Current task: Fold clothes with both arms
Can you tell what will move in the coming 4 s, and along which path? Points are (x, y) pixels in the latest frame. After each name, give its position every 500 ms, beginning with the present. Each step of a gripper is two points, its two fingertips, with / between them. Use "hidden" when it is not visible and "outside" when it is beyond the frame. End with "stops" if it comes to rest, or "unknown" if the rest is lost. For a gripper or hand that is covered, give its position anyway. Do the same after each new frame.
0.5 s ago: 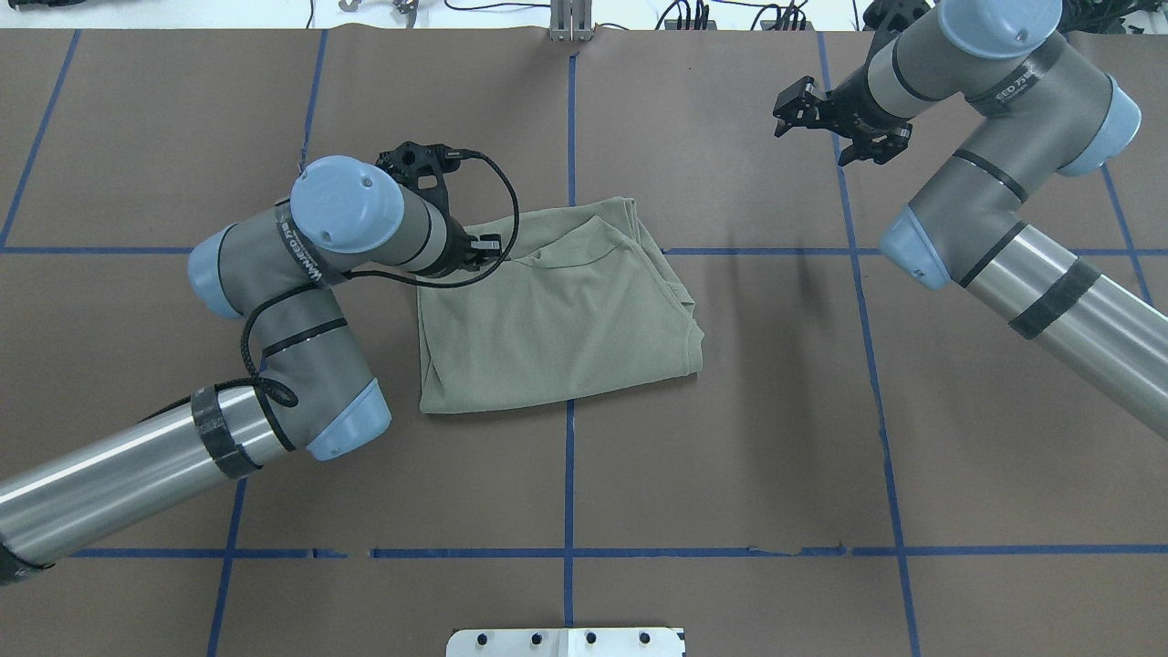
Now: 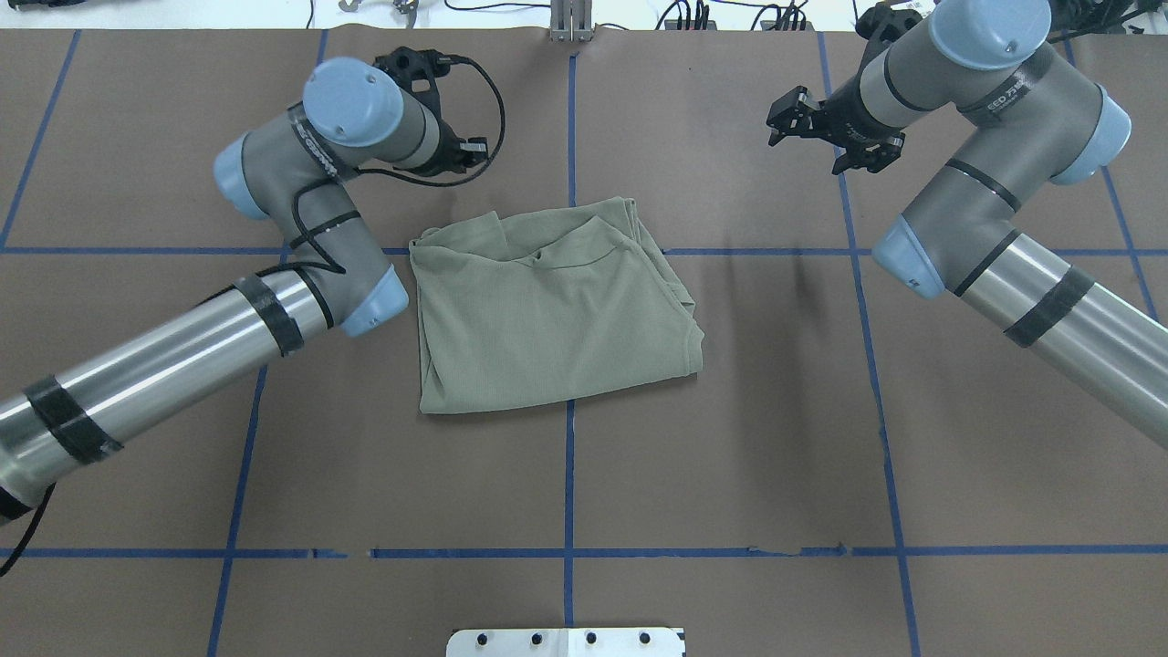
robot's left gripper: (460, 167)/(461, 167) (388, 84)/(389, 84) (221, 56)/(222, 56) outside outside outside outside stops
robot's right gripper: (774, 140)/(832, 166) (798, 124)/(856, 151) (965, 87)/(1029, 103) (1154, 108)/outside outside outside outside outside outside

